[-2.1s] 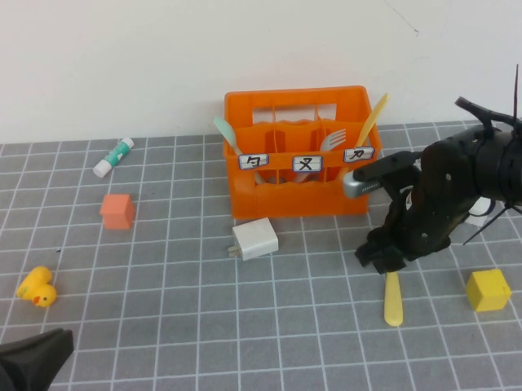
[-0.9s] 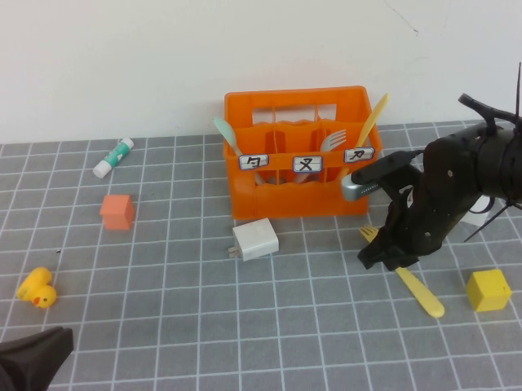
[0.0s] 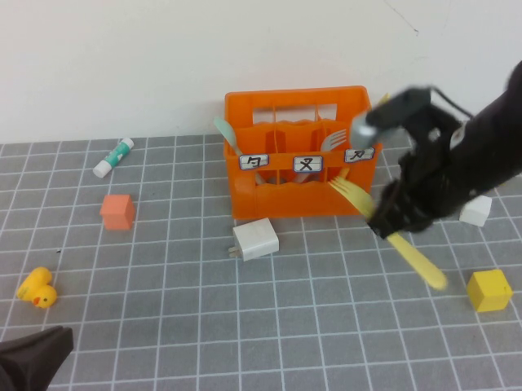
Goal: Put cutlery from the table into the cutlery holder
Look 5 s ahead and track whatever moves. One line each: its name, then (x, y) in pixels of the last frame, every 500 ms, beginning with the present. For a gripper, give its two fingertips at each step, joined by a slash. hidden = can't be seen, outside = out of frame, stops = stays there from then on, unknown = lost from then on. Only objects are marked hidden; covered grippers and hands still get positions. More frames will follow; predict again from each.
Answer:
yellow plastic fork: (388, 233) (312, 64) (297, 72) (276, 104) (292, 130) (308, 144) stops
robot's left gripper: (71, 338)/(71, 338) (71, 338)/(71, 338) (71, 338)/(71, 338) (71, 338)/(71, 338) (71, 338)/(71, 338) (71, 340)/(71, 340) (65, 334)/(65, 334) (30, 326)/(30, 326) (27, 326)/(27, 326) (32, 325)/(32, 325) (30, 317)/(30, 317)
robot's right gripper: (375, 225)/(381, 220) (305, 47)/(312, 42) (292, 67)/(298, 62) (266, 88)/(272, 83) (254, 110)/(262, 99) (257, 102)/(270, 86) outside (461, 48)/(461, 47) outside outside outside

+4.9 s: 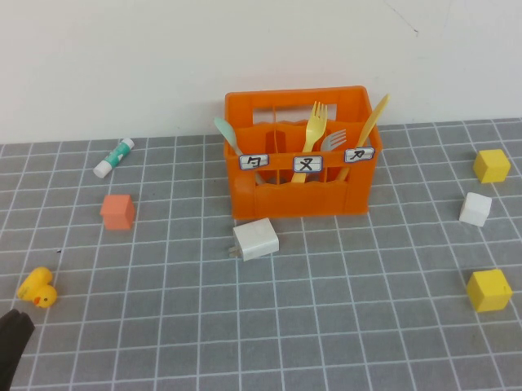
robot's left gripper: (30, 317)/(30, 317) (30, 317)/(30, 317) outside outside outside outside outside outside stops

